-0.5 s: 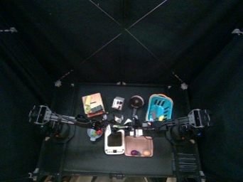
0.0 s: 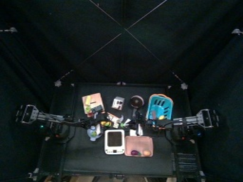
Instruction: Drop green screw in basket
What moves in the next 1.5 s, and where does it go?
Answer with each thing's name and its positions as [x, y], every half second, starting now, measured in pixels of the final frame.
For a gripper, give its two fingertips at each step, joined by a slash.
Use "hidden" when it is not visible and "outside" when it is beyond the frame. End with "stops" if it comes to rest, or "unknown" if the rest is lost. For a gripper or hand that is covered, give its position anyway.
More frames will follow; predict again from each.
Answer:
green screw: [123, 125] [140, 113] hidden hidden
robot's left gripper: [111, 122]/[111, 130] [108, 115]/[110, 123] [106, 115]/[108, 122] [104, 118]/[106, 125]
robot's right gripper: [126, 127]/[127, 123] [141, 110]/[143, 108] [157, 107]/[159, 106] [158, 108]/[161, 108]

